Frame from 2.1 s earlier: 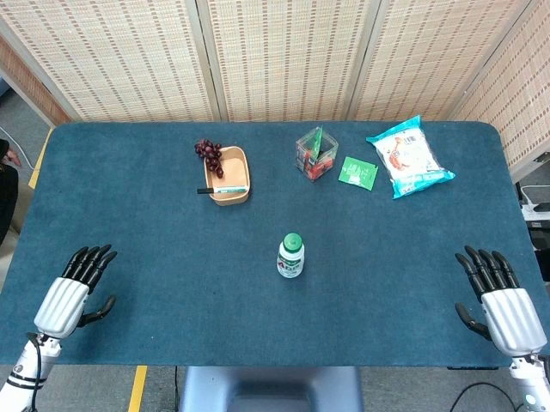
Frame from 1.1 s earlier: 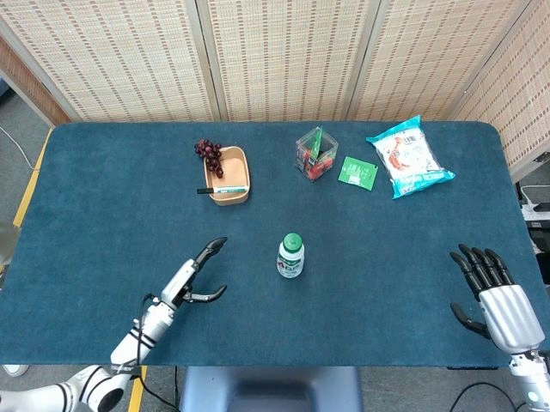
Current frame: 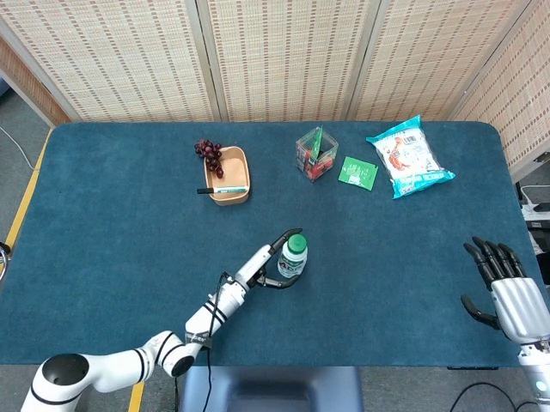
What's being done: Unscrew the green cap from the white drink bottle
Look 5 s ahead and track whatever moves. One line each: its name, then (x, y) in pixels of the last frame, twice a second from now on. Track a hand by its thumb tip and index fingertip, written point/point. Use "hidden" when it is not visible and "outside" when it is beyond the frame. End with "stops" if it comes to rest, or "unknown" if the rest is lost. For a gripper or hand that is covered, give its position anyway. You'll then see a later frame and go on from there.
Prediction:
white drink bottle: (292, 259) (295, 261) (289, 262) (282, 268) stops
green bottle cap: (297, 244) (306, 249) (292, 246) (286, 253) (288, 253) (291, 253) (294, 257) stops
left robot hand: (298, 276)/(302, 230) (305, 272)/(315, 238) (299, 267)/(292, 238) (293, 272)/(285, 243) (295, 274)/(287, 245) (297, 274)/(288, 246) (298, 277)/(291, 248) stops
right robot hand: (462, 296)/(464, 244) (465, 296)/(468, 244) (451, 296)/(450, 244) (392, 275)/(370, 230) (343, 276)/(318, 236) (329, 280)/(304, 241) (319, 286)/(294, 246) (315, 291)/(288, 248) (324, 281)/(296, 237) (319, 290)/(290, 247) (314, 275)/(289, 236)

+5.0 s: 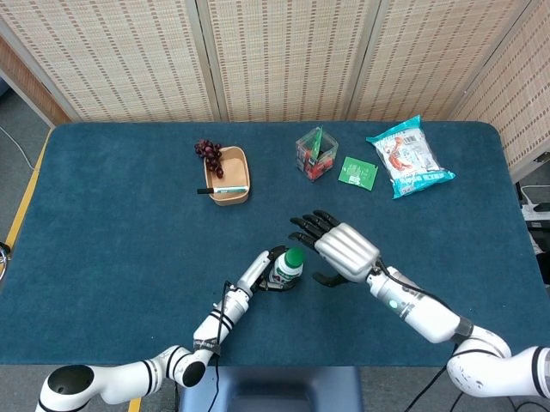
white drink bottle: (285, 271) (286, 272) (285, 271) (284, 271) (279, 266) (273, 264) (274, 267) (271, 262) stops
green bottle cap: (294, 257) (296, 259) (296, 258) (295, 258) (333, 247) (378, 254) (369, 262) (358, 240) stops
left robot hand: (299, 278)/(291, 250) (299, 279)/(293, 251) (298, 279)/(291, 250) (297, 279)/(290, 250) (291, 274)/(288, 250) (284, 273)/(291, 254) (284, 277)/(292, 247) (283, 270)/(283, 229) (278, 274)/(278, 232) (266, 276)/(268, 231) (227, 276)/(234, 232)
right robot hand: (314, 275)/(289, 236) (308, 267)/(290, 241) (304, 270)/(287, 245) (301, 269)/(287, 245) (336, 258)/(324, 239) (382, 263)/(371, 244) (382, 273)/(369, 249) (386, 274)/(364, 233) (387, 274)/(364, 231) (387, 276)/(364, 234) (395, 275)/(375, 231)

